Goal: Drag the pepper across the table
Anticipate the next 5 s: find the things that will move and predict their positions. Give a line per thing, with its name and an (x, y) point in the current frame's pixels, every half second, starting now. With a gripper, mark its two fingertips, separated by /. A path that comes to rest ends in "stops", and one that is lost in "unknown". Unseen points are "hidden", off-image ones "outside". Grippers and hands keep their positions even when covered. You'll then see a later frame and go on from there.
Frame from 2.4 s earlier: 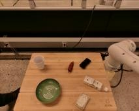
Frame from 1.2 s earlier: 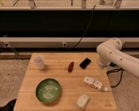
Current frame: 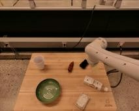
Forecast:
robot's right gripper: (93, 74)/(85, 61) (91, 73)/(83, 61) (90, 72)/(81, 61) (90, 71)/(80, 60) (89, 70)/(78, 61) (88, 70)/(77, 61) (88, 69)/(76, 61) (87, 69)/(74, 62) (86, 69)/(73, 63) (84, 69)/(71, 64) (83, 69)/(70, 66)

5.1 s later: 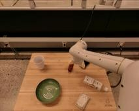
robot's right gripper: (83, 69)/(69, 66) (82, 68)/(69, 66) (81, 68)/(68, 67) (81, 68)/(68, 68) (80, 68)/(67, 68) (79, 68)/(67, 68) (79, 68)/(66, 69) (78, 68)/(66, 69) (78, 69)/(66, 70) (75, 70)/(68, 70) (73, 71)/(72, 71)

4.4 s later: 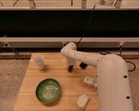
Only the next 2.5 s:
red pepper: (71, 67) (72, 68) (73, 69) (74, 71) (74, 73) (74, 75)
robot's right gripper: (76, 69)/(68, 70) (73, 70)/(71, 70) (73, 72)/(72, 72) (74, 75)/(73, 75) (75, 77)/(74, 77) (74, 78)/(73, 78)

